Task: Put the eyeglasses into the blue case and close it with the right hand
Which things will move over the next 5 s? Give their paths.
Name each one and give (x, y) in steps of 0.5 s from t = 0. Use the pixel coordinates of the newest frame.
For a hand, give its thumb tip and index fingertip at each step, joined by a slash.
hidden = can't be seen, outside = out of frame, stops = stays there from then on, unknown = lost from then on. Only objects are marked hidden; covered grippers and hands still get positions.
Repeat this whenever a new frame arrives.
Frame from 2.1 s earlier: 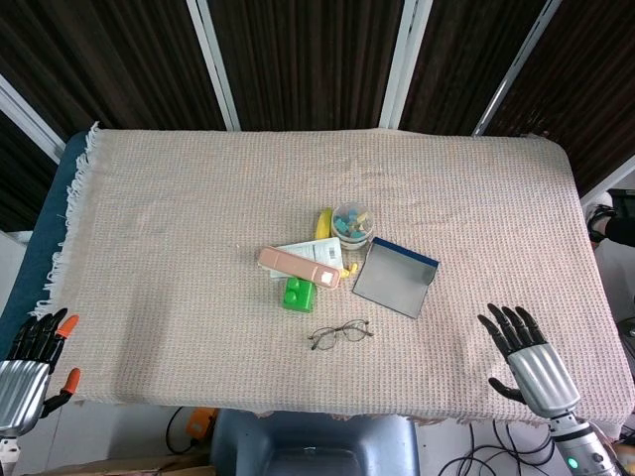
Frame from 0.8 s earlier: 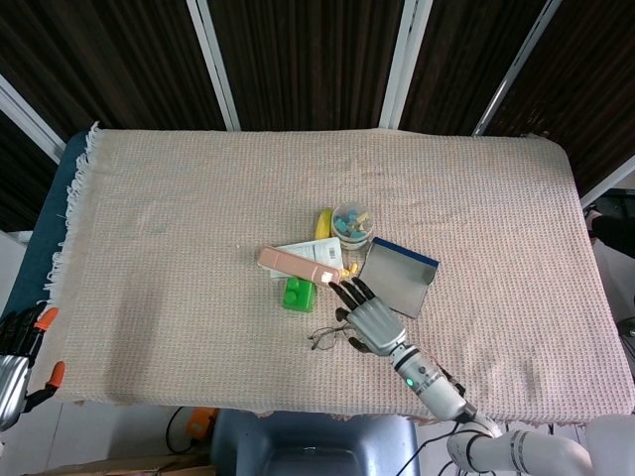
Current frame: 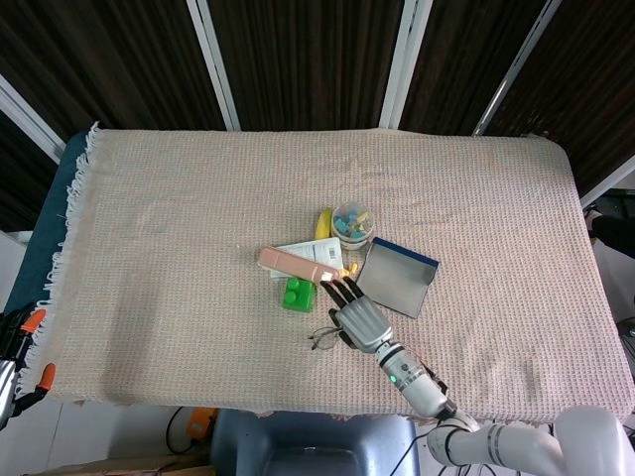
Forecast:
wire-frame eyeglasses: (340, 334) (342, 334) (355, 309) (390, 274) (397, 265) (400, 264) stops
left robot hand: (52, 365)/(44, 310) (52, 365)/(45, 310) (56, 364)/(50, 310) (60, 365)/(55, 310) (61, 364)/(56, 310) (62, 364)/(57, 310) (62, 364)/(57, 310) (61, 364)/(56, 310) (62, 364)/(57, 310) (62, 365)/(57, 310) (54, 362)/(47, 307)
right robot hand: (340, 334)/(334, 326) (339, 331)/(335, 325) (354, 308)/(351, 301) (392, 277)/(392, 270) (397, 268)/(398, 261) (401, 267)/(402, 259) (406, 263)/(407, 256) (404, 263)/(403, 241) (398, 306)/(390, 272) (396, 316)/(388, 283) (399, 308)/(393, 276)

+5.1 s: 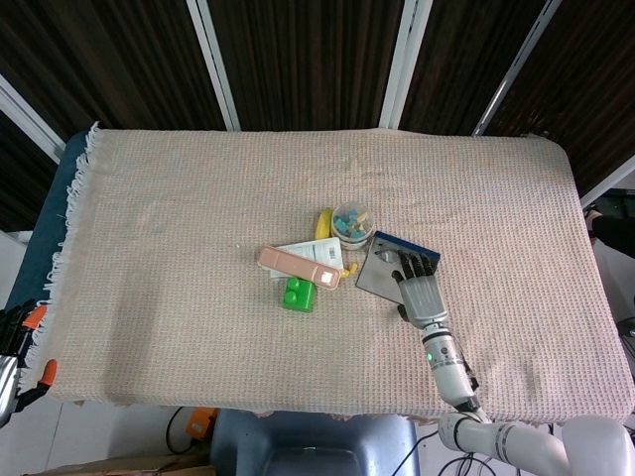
blue glasses case: (399, 271) (401, 259) (404, 254) (403, 258) (405, 263) (404, 278) (400, 279) (395, 277) (392, 275) stops
left robot hand: (53, 361)/(45, 306) (55, 361)/(47, 307) (57, 362)/(50, 308) (59, 363)/(53, 309) (62, 364)/(58, 309) (64, 363)/(60, 309) (65, 363)/(61, 309) (66, 363)/(62, 309) (68, 363)/(66, 309) stops
right robot hand: (400, 306)/(394, 275) (407, 290)/(404, 266) (413, 280)/(411, 261) (414, 276)/(413, 260) (421, 277)/(420, 263) (422, 290)/(423, 274) (418, 284)/(418, 269) (414, 275)/(412, 261) (410, 270)/(407, 254) (409, 264)/(406, 247) (409, 257)/(404, 231)

